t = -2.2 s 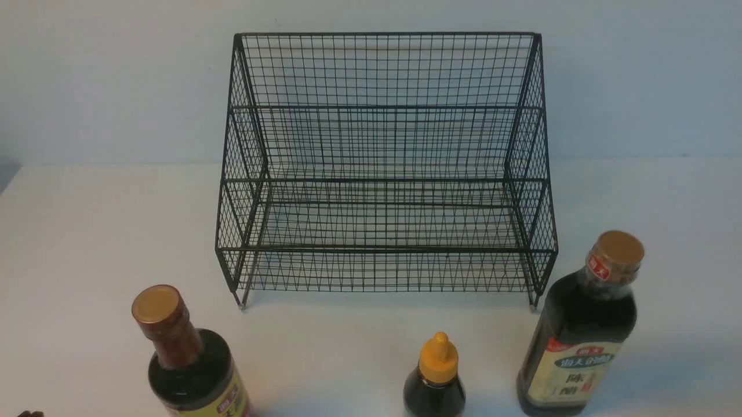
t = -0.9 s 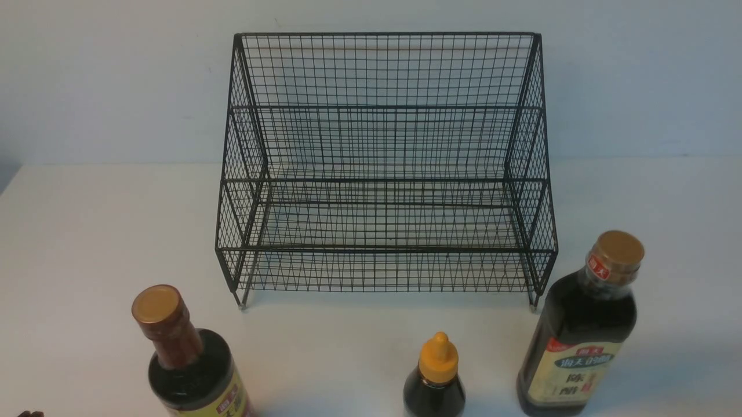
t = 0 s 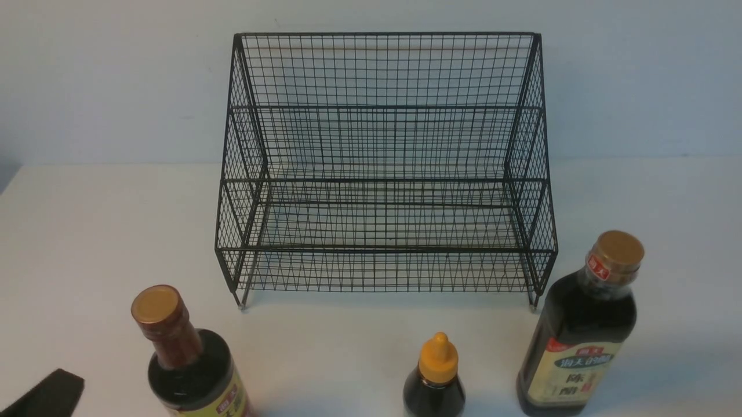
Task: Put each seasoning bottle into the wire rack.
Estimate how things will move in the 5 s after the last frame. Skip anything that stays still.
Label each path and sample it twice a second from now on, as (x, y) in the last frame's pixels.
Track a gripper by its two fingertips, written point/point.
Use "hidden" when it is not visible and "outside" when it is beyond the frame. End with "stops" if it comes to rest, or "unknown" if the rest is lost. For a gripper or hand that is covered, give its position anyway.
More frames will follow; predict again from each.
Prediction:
soy sauce bottle with red and yellow label: (197, 373) (197, 373) (197, 373) (197, 373) (197, 368) (210, 328) (219, 130) (236, 108) (255, 140) (270, 151) (273, 151)
robot's left gripper: (46, 385)/(46, 385) outside (62, 255)/(137, 302) (96, 260)/(171, 301) (141, 280)/(197, 304) (180, 279)/(203, 294) outside outside (253, 28)/(272, 42) (275, 47)/(293, 57) (272, 42)/(291, 48)

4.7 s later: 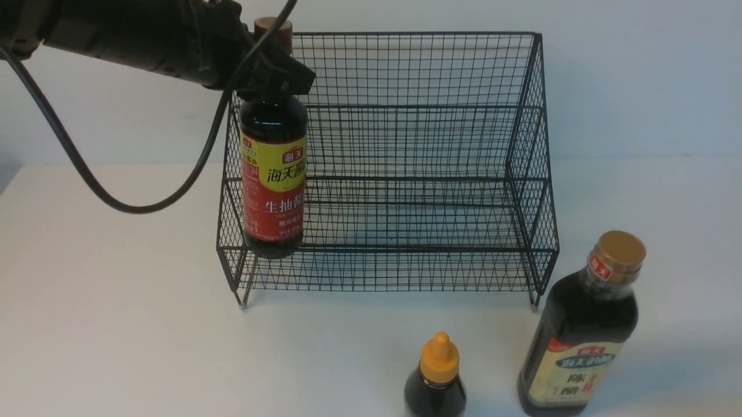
soy sauce bottle with red and yellow label: (274, 151) (272, 152) (272, 178) (272, 191) (277, 194) stops
robot's left gripper: (275, 49)/(294, 58) (267, 42)/(287, 49) (237, 86)/(259, 89) (251, 89)/(272, 97) (248, 81)/(273, 91) (212, 25)/(265, 46) outside (5, 303)/(5, 303) outside stops

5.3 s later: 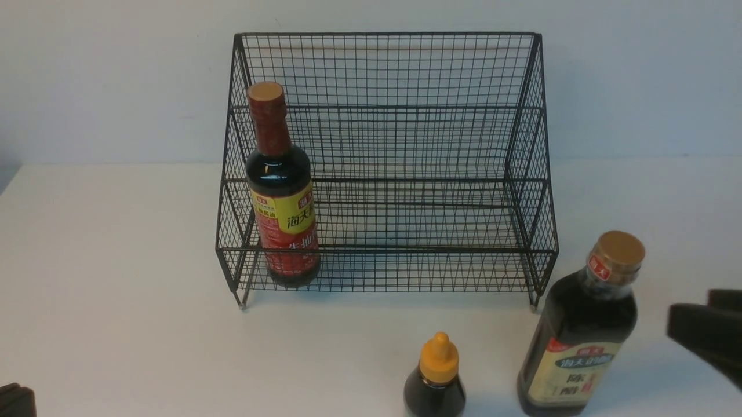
vinegar bottle with cream label: (581, 330) (581, 330) (580, 330) (590, 280) (589, 171) (548, 113) (534, 146) (520, 179) (514, 193) (512, 193) (503, 191)
robot's right gripper: (687, 316)/(720, 304) (586, 284)/(644, 266) (584, 269)/(623, 258) (602, 252)/(628, 236) (621, 35)/(653, 19) (542, 1)/outside (535, 65)/(561, 58) (535, 122)/(562, 116) (500, 132)/(525, 121) (501, 137)/(527, 123) (500, 136)/(531, 119)

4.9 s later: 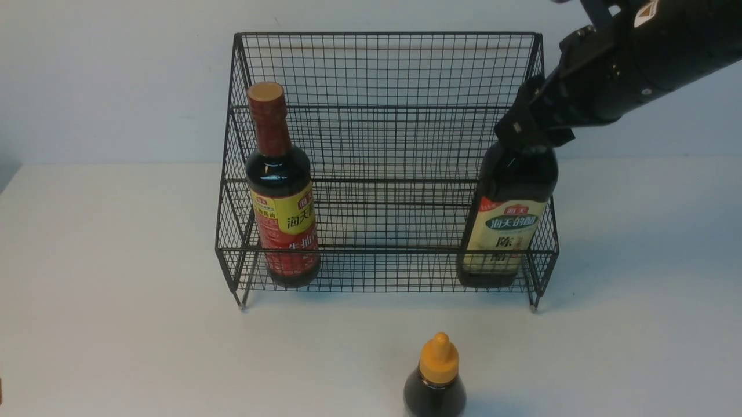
vinegar bottle with cream label: (511, 193) (489, 186) (489, 186) (489, 186) (489, 186) (489, 186) (489, 186) (489, 186) (489, 186) (490, 186) (497, 186)
small bottle with orange nozzle cap: (435, 392) (435, 392) (435, 392) (435, 392) (435, 392) (435, 392) (435, 392) (437, 392) (401, 269) (361, 191) (382, 201)
robot's right gripper: (501, 138)/(527, 123) (490, 141)/(540, 113) (565, 24)/(632, 6) (670, 368)/(673, 364) (553, 400)/(554, 400) (450, 402)/(475, 377) (409, 395)/(463, 350) (424, 389)/(449, 368) (398, 276)/(425, 253) (335, 131)/(363, 109) (368, 160)/(393, 145)

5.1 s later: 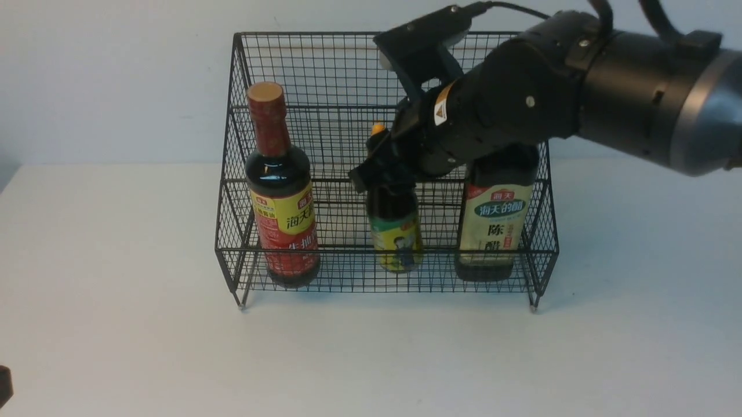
small bottle with orange nozzle cap: (392, 207) (387, 214) (382, 220) stops
robot's right gripper: (371, 175)/(396, 162) (368, 187)/(393, 176) (367, 188)/(393, 180) (373, 190)/(413, 174) (409, 138)/(464, 117) (714, 52)/outside outside outside outside outside outside

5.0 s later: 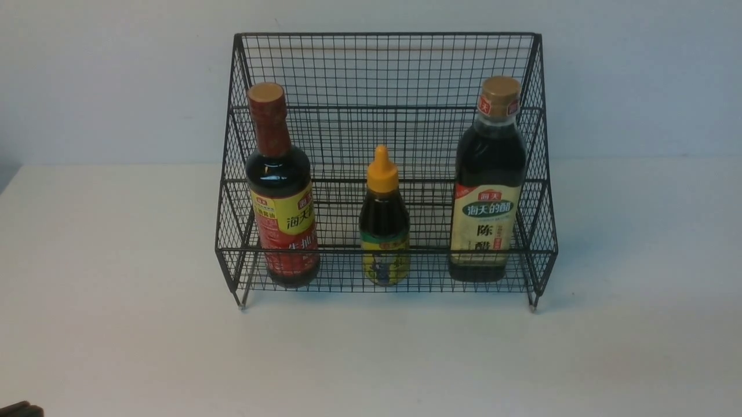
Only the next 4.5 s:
robot's left gripper: outside outside outside outside outside outside (24, 381)/(24, 381) outside outside outside

